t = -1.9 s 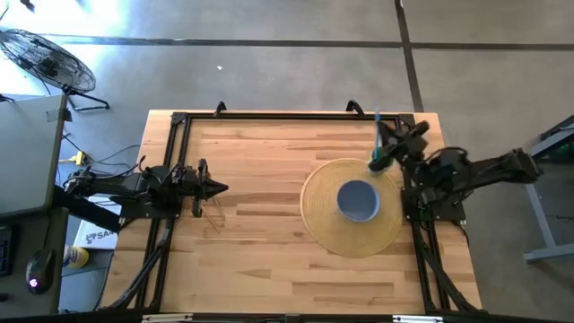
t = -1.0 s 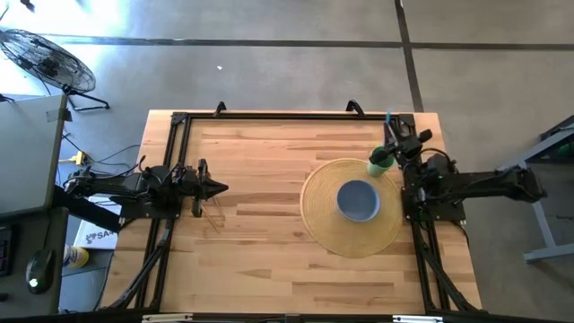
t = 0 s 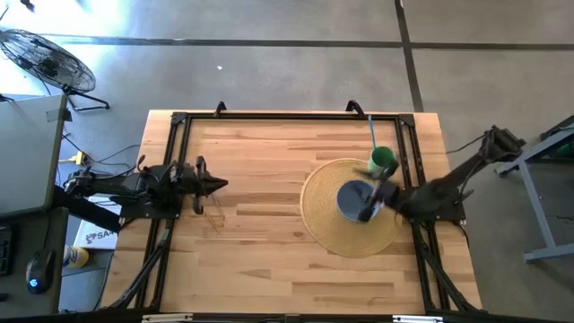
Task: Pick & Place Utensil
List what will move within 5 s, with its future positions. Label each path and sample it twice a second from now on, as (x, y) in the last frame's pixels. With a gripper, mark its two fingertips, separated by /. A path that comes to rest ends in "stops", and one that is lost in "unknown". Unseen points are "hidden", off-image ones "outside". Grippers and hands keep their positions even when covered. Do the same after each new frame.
gold spoon: (213, 195) (213, 195) (213, 195) (213, 195) (213, 195) (213, 195) (213, 195) (212, 195) (214, 196) (223, 196) (230, 195)
robot's left gripper: (228, 183)/(228, 183) (227, 176)/(227, 176) (227, 171)/(227, 171) (232, 174)/(232, 174) (244, 180)/(244, 180) (227, 196)/(227, 196) (208, 190)/(213, 190) (208, 187)/(215, 187) (212, 187)/(219, 187) (232, 185)/(233, 186) (244, 185)/(246, 185)
robot's right gripper: (348, 179)/(353, 169) (324, 217)/(326, 207) stops

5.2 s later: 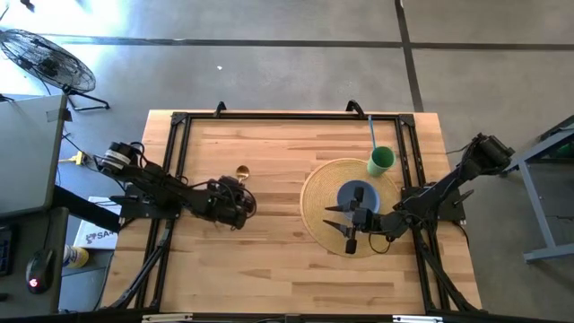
gold spoon: (230, 195) (230, 195) (231, 196) (249, 202) (267, 211) (279, 219) stops
robot's left gripper: (244, 184)/(246, 185) (237, 183)/(244, 185) (238, 184)/(243, 186) (250, 189)/(252, 190) (277, 206)/(277, 206) (290, 217)/(291, 218) (285, 219)/(286, 225) (265, 201)/(267, 207) (247, 183)/(250, 189) (248, 187)/(251, 193) (244, 176)/(247, 182)
robot's right gripper: (324, 221)/(325, 210) (324, 221)/(325, 210) (324, 221)/(325, 210) (327, 222)/(329, 211) (329, 234)/(328, 223) (318, 246)/(317, 236) (313, 240)/(312, 230) (283, 234)/(282, 225) (271, 227)/(270, 219) (272, 226)/(271, 220) (276, 220)/(276, 218)

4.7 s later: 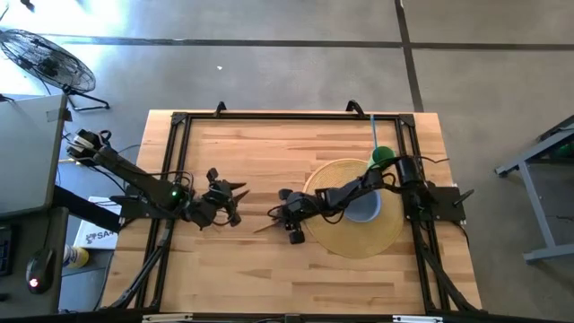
gold spoon: (280, 221) (281, 222) (280, 223) (279, 221) (277, 218) (274, 216) (273, 215) (276, 213) hidden (345, 189) (346, 191)
robot's left gripper: (247, 184)/(250, 190) (242, 174)/(246, 179) (242, 173)/(246, 179) (232, 171)/(236, 176) (231, 171)/(236, 176) (232, 172)/(236, 177) (232, 172)/(236, 177) (231, 171)/(236, 176) (233, 175)/(237, 180) stops
robot's right gripper: (274, 225)/(273, 220) (276, 219)/(276, 218) (276, 220)/(276, 217) (279, 219)/(279, 216) (279, 216)/(279, 213) (276, 216)/(276, 213) (277, 215)/(277, 212) (276, 214)/(276, 213) (284, 217)/(285, 215) (325, 194)/(326, 193) (346, 186)/(347, 185)

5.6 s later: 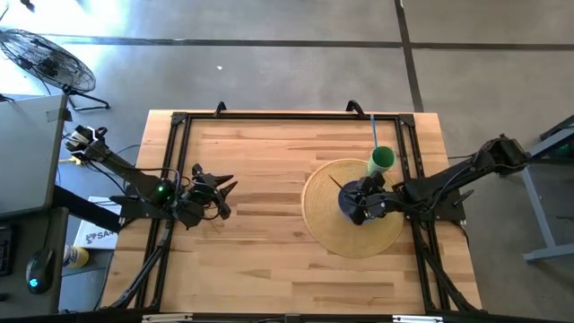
gold fork: (205, 211) (205, 211) (205, 211) (205, 211) hidden hidden (207, 214) (216, 214) (225, 211) (240, 211) (259, 218)
robot's left gripper: (234, 176)/(238, 182) (234, 176)/(238, 182) (239, 186)/(241, 192) (232, 206)/(234, 211) (222, 210)/(226, 213) (206, 209)/(212, 210) (202, 208)/(207, 209) (220, 210)/(225, 211) (229, 206)/(234, 207) (234, 205)/(235, 206) (269, 214)/(269, 214)
robot's right gripper: (345, 194)/(346, 193) (345, 195)/(346, 193) (345, 199)/(346, 196) (336, 220)/(336, 219) (328, 227)/(328, 225) (328, 224)/(328, 223) (328, 224)/(328, 223) (328, 224)/(328, 223) (328, 224)/(328, 223) (326, 228)/(326, 227) (317, 242)/(317, 241)

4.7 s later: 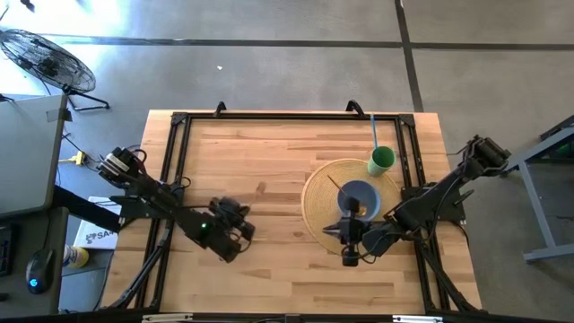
gold fork: (246, 211) (268, 223) (283, 223) (283, 212) (283, 201) (283, 193) stops
robot's left gripper: (249, 207)/(249, 207) (277, 218)/(278, 218) (287, 221)/(288, 222) (286, 219)/(287, 220) (283, 203)/(284, 203) (281, 187)/(282, 187) (278, 190)/(282, 192) (271, 187)/(275, 190) (245, 168)/(249, 172) (240, 167)/(245, 170) (222, 169)/(226, 171)
robot's right gripper: (323, 231)/(323, 230) (317, 243)/(317, 242) (318, 242)/(318, 241) (318, 243)/(318, 242) (318, 244)/(318, 243) (318, 244)/(318, 243) (318, 241)/(318, 239) (305, 234)/(306, 233) (286, 218)/(287, 216) (279, 204)/(287, 199) (278, 191)/(286, 187)

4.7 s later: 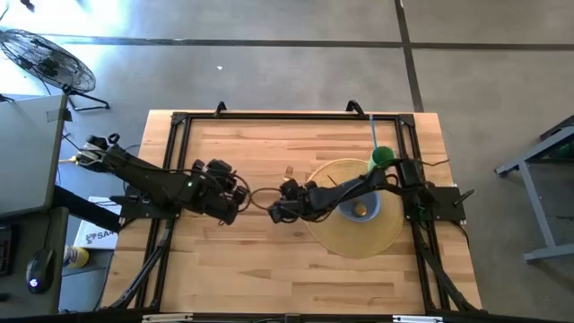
gold fork: (283, 194) (283, 194) (283, 194) (282, 195) (282, 205) hidden hidden (358, 209) (364, 210) (363, 208) (360, 206)
robot's left gripper: (232, 167)/(237, 170) (222, 169)/(227, 171) (222, 169)/(227, 171) (222, 169)/(227, 171) (221, 169)/(226, 172) (219, 170)/(224, 173) (215, 178)/(219, 181) stops
robot's right gripper: (279, 199)/(287, 194) (278, 191)/(287, 187) (283, 191)/(287, 189) (284, 193)/(285, 192) (276, 205)/(277, 204) (267, 209)/(267, 209) (285, 216)/(285, 216) (341, 209)/(341, 209) (373, 212)/(373, 212) (370, 209)/(370, 209) (366, 209)/(367, 208)

